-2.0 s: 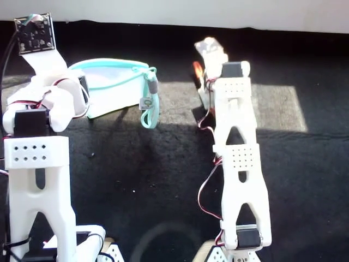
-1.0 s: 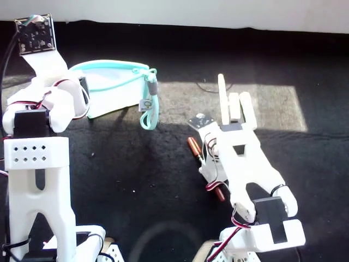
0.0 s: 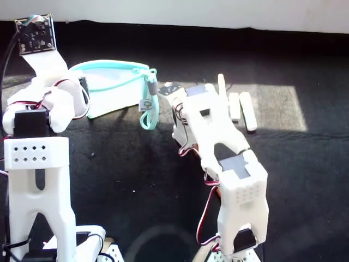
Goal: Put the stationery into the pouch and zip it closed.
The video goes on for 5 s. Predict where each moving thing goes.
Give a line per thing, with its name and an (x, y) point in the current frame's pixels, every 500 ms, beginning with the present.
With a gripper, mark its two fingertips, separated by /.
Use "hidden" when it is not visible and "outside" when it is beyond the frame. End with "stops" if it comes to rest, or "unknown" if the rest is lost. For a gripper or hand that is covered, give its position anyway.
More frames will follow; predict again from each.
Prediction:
red pen: (207, 170) (194, 131) (189, 57) (136, 24) (114, 38) (105, 59) hidden hidden hidden hidden hidden
right gripper: (190, 151)/(202, 146) (187, 124)/(195, 121) (184, 62)/(196, 57) (125, 15)/(141, 10) (103, 30)/(118, 25) (97, 61)/(110, 53) (133, 54)/(154, 44) (193, 44)/(217, 38) (211, 84)/(227, 81) (216, 86)/(228, 84) (220, 84)/(229, 83)

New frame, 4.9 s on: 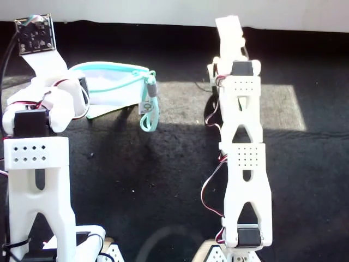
white pouch with turquoise zipper: (111, 88) (113, 89) (115, 92) (116, 93) (117, 94) (119, 97) (121, 98) (121, 98) (122, 98) (126, 99) (128, 98)
red pen: hidden hidden hidden hidden hidden (113, 104) (114, 105) (114, 105) (116, 105) (122, 106) (124, 105)
white pen: hidden (228, 78) (219, 110) (215, 162) (212, 195) (210, 193) (211, 198) (216, 196) (207, 150) (166, 77) (137, 72)
left gripper: (76, 94)/(80, 92) (77, 96)/(80, 94) (80, 99)/(83, 97) (81, 100)/(84, 98) (82, 101)/(85, 99) (83, 104)/(87, 102) (85, 105)/(88, 103) (85, 105)/(88, 103) (86, 105)/(89, 103) (91, 105)/(94, 103) (93, 103)/(96, 101)
right gripper: (219, 87)/(229, 86) (222, 70)/(230, 68) (210, 92)/(218, 89) (205, 145)/(213, 143) (203, 179)/(210, 176) (201, 174)/(208, 171) (198, 171)/(209, 167) (203, 170)/(210, 168) (197, 128)/(206, 125) (154, 69)/(167, 62) (125, 63)/(138, 56)

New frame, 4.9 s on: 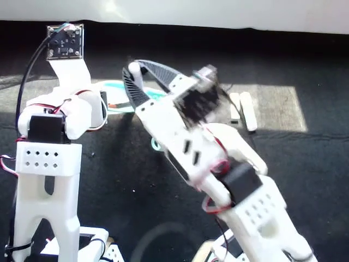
white pouch with turquoise zipper: (128, 98) (127, 99) (127, 99) (126, 98) (125, 97) (124, 95) (123, 94) stops
white pen: (137, 76) (139, 52) (135, 53) hidden hidden hidden hidden hidden hidden hidden hidden
green and white glue stick: (248, 111) hidden (248, 111) (248, 111) (248, 111) (248, 111) (248, 111) (248, 111) (248, 111) hidden (298, 128)
left gripper: (93, 104)/(97, 102) (92, 101)/(95, 99) (91, 100)/(94, 98) (90, 98)/(93, 96) (88, 96)/(91, 94) (86, 94)/(90, 92) (85, 93)/(89, 91) stops
right gripper: (125, 68)/(137, 61) (125, 41)/(139, 35) (121, 41)/(133, 34) (119, 52)/(133, 44) (121, 57)/(138, 49) (123, 63)/(142, 54) (167, 79)/(184, 73) (220, 97)/(235, 96) (228, 104)/(242, 103) (231, 104)/(246, 103) (233, 104)/(246, 103)

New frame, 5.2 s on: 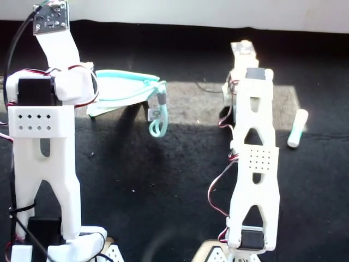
light blue eraser: hidden hidden hidden (141, 48) (174, 39) (216, 63) (219, 134) (217, 171) (216, 178) (216, 177) (216, 174)
right gripper: (234, 103)/(245, 103) (210, 74)/(223, 73) (175, 52)/(190, 49) (132, 54)/(150, 46) (163, 43)/(182, 38) (207, 61)/(223, 58) (212, 128)/(224, 126) (211, 166)/(222, 164) (209, 167)/(222, 165) (208, 164)/(221, 162) (209, 164)/(220, 161)

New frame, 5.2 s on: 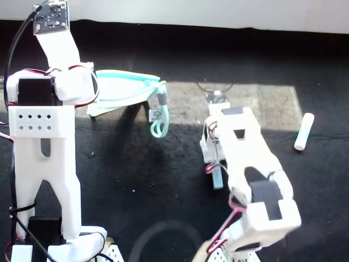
light blue eraser: (216, 172) (175, 125) (135, 78) (122, 71) hidden hidden hidden hidden hidden hidden hidden
green and white glue stick: (304, 132) (304, 132) (304, 132) (304, 132) (304, 132) hidden hidden (304, 132) hidden (294, 123) (266, 123)
right gripper: (209, 162)/(220, 160) (166, 118)/(180, 113) (124, 75)/(140, 67) (112, 71)/(127, 63) (117, 66)/(136, 57) (215, 88)/(234, 88) (293, 112)/(311, 117) (304, 121)/(318, 127) (300, 121)/(314, 127) (294, 116)/(306, 121) (262, 113)/(273, 115)

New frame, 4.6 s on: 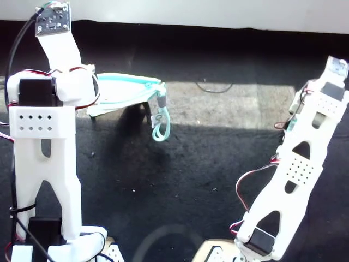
green and white glue stick: (294, 123) (259, 123) (223, 122) (216, 150) (213, 167) (214, 166) (215, 164) (209, 132) (168, 56) (131, 52) (120, 55)
right gripper: (292, 115)/(304, 120) (254, 112)/(266, 114) (216, 110)/(228, 109) (208, 138)/(220, 136) (204, 154)/(217, 151) (205, 152)/(217, 149) (206, 149)/(218, 147) (198, 119)/(213, 116) (153, 50)/(174, 45) (117, 48)/(138, 41) (107, 50)/(125, 43)

